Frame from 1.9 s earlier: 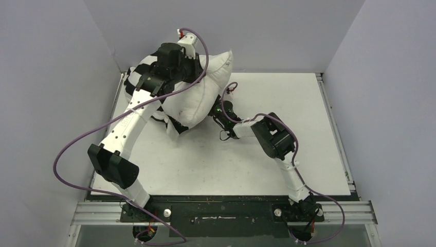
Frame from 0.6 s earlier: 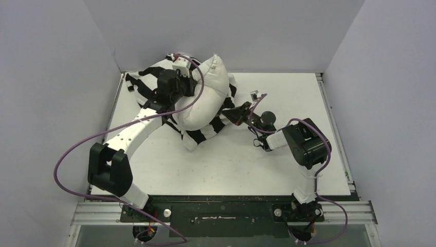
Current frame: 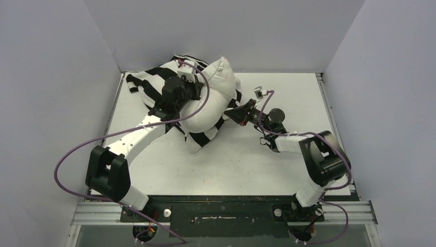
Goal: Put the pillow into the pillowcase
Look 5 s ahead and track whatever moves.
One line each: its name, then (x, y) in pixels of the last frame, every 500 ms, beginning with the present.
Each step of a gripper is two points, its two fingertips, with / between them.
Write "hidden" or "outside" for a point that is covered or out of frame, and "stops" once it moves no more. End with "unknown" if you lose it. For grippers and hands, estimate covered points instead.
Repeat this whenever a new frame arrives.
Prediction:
black-and-white striped pillowcase: (177, 96) (178, 94) (175, 92) (174, 92) (174, 92) (171, 92) (168, 91) (167, 91) (170, 89) (174, 85) (177, 84)
robot's left gripper: (199, 84)/(201, 84) (206, 94)/(208, 94) (209, 101)/(210, 101) (205, 98)/(218, 103) (216, 108)/(219, 110) (208, 79)/(210, 80) (209, 79)/(211, 79) (209, 80)/(211, 81) (204, 88)/(206, 88) (216, 101)/(218, 102) (220, 99)/(222, 100)
robot's right gripper: (224, 112)/(225, 111) (231, 129)/(233, 128) (232, 119)/(238, 121) (224, 113)/(228, 115) (224, 114)/(228, 116) (225, 110)/(229, 112) (217, 103)/(222, 106) (217, 102)/(226, 106) (225, 98)/(226, 98) (236, 95)/(237, 96) (243, 93)/(243, 93)

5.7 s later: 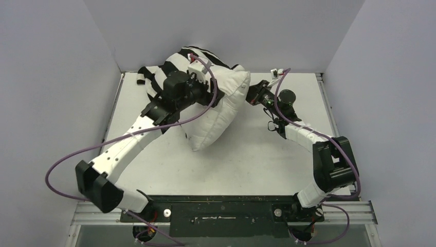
white pillow: (202, 97) (202, 104) (203, 104) (200, 102) (196, 105) (194, 110) (196, 104) (197, 96) (194, 93) (180, 97) (178, 98)
black-and-white striped pillowcase: (181, 82) (184, 81) (187, 80) (187, 79) (184, 79) (183, 80) (184, 79) (183, 80) (179, 84) (157, 90) (155, 90)
robot's left gripper: (211, 87)/(224, 93) (233, 85)/(243, 93) (229, 97)/(231, 98) (231, 91)/(233, 91) (210, 82)/(222, 82) (203, 100)/(218, 111) (207, 107)/(210, 109) (219, 101)/(222, 101) (219, 93)/(222, 93) (210, 86)/(220, 86) (181, 68)/(192, 68)
robot's right gripper: (237, 89)/(238, 89) (233, 93)/(234, 92) (239, 104)/(240, 104) (230, 105)/(231, 105) (222, 105)/(222, 105) (221, 105)/(222, 105) (227, 105)/(228, 105) (231, 107)/(232, 107) (219, 108)/(219, 107) (239, 104)/(243, 102) (226, 101)/(240, 99)

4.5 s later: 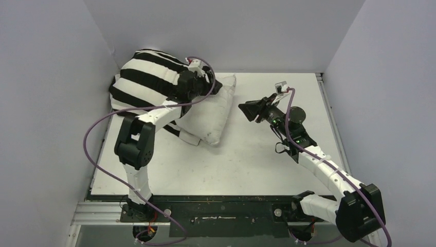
white pillow: (178, 98) (178, 98) (178, 98) (178, 98) (179, 98) (183, 101) (184, 103) (206, 97) (207, 107) (207, 105) (206, 103)
black-and-white striped pillowcase: (155, 90) (155, 90) (155, 90) (155, 90) (156, 91) (160, 94) (165, 96) (191, 81) (190, 90) stops
robot's left gripper: (211, 84)/(221, 84) (176, 68)/(187, 68) (172, 88)/(184, 88) (182, 81)/(194, 84) (187, 88)/(189, 88) (201, 86)/(202, 86) (221, 96)/(222, 96) (234, 101)/(235, 101) (192, 88)/(201, 88) (169, 125)/(174, 121) (190, 128)/(196, 126)
robot's right gripper: (240, 104)/(246, 102) (223, 99)/(237, 97) (206, 102)/(220, 101) (209, 104)/(222, 104) (212, 109)/(226, 102) (208, 107)/(221, 94) (206, 94)/(207, 94) (228, 92)/(230, 92) (224, 103)/(240, 100) (191, 135)/(207, 120) (206, 124)/(208, 123)

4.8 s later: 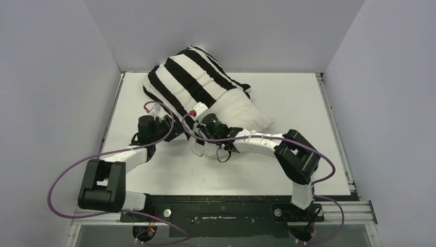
white pillow: (206, 103) (206, 102) (198, 97) (185, 98) (192, 107) (199, 116) (200, 118) (199, 117) (201, 110) (207, 101) (208, 103)
black-and-white striped pillowcase: (190, 89) (190, 89) (186, 87) (170, 91) (172, 106) (177, 116) (178, 118) (176, 117) (181, 105) (191, 91) (190, 93)
robot's left gripper: (182, 130)/(186, 128) (191, 121)/(196, 120) (189, 121)/(190, 121) (190, 129)/(191, 129) (212, 134)/(213, 134) (231, 139)/(237, 141) (209, 82)/(220, 81) (225, 88)/(227, 88) (248, 90)/(249, 90) (249, 94)/(253, 94) (192, 93)/(201, 92)
robot's right gripper: (206, 126)/(208, 125) (205, 123)/(207, 122) (198, 111)/(200, 110) (189, 105)/(191, 105) (208, 113)/(210, 112) (227, 125)/(236, 123) (249, 96)/(265, 94) (236, 100)/(245, 99) (233, 95)/(234, 95) (239, 95)/(241, 97) (233, 105)/(249, 100)

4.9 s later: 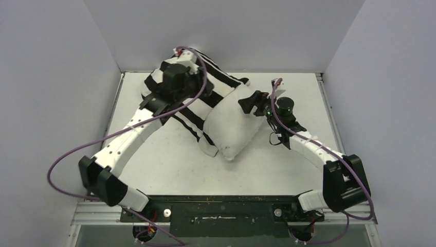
white pillow: (208, 104) (207, 103) (204, 99) (202, 98) (202, 98) (202, 92) (199, 81) (198, 77) (199, 77) (202, 77) (216, 74)
black-and-white striped pillowcase: (190, 93) (190, 92) (187, 89) (185, 88) (185, 88) (182, 88) (175, 85) (173, 84) (174, 84) (178, 83) (197, 88)
robot's left gripper: (205, 86)/(214, 86) (204, 110)/(208, 110) (214, 101)/(216, 101) (212, 111)/(219, 112) (235, 112)/(247, 125) (241, 119)/(242, 120) (229, 64)/(230, 65) (226, 59)/(228, 60) (226, 59)/(228, 60) (217, 70)/(218, 71) (215, 59)/(217, 59)
robot's right gripper: (239, 101)/(252, 101) (219, 121)/(233, 108) (217, 103)/(218, 103) (211, 102)/(219, 101) (256, 84)/(273, 89) (283, 94)/(297, 103) (271, 114)/(279, 122) (234, 102)/(239, 108) (215, 90)/(218, 93) (225, 80)/(226, 80) (245, 79)/(245, 80)

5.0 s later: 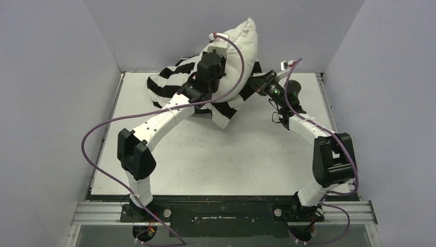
white pillow: (217, 74) (221, 81) (225, 88) (229, 95) (223, 110) (224, 115) (224, 115) (222, 114) (207, 99) (203, 82) (220, 87)
black-and-white striped pillowcase: (198, 88) (198, 91) (198, 94) (198, 97) (197, 95) (199, 96) (199, 96) (199, 96) (191, 86) (192, 71) (195, 86)
robot's left gripper: (215, 58)/(217, 58) (222, 53)/(225, 53) (206, 61)/(218, 65) (202, 85)/(214, 88) (212, 100)/(223, 105) (228, 100)/(239, 107) (230, 96)/(243, 105) (235, 106)/(236, 107) (242, 102)/(243, 102) (250, 108)/(251, 108) (233, 97)/(234, 97)
robot's right gripper: (246, 78)/(246, 78) (248, 70)/(249, 70) (257, 74)/(258, 75) (254, 111)/(257, 111) (274, 113)/(295, 114) (257, 124)/(274, 126) (254, 125)/(270, 126) (251, 129)/(267, 126) (237, 111)/(238, 111) (239, 103)/(240, 104) (251, 100)/(252, 101)

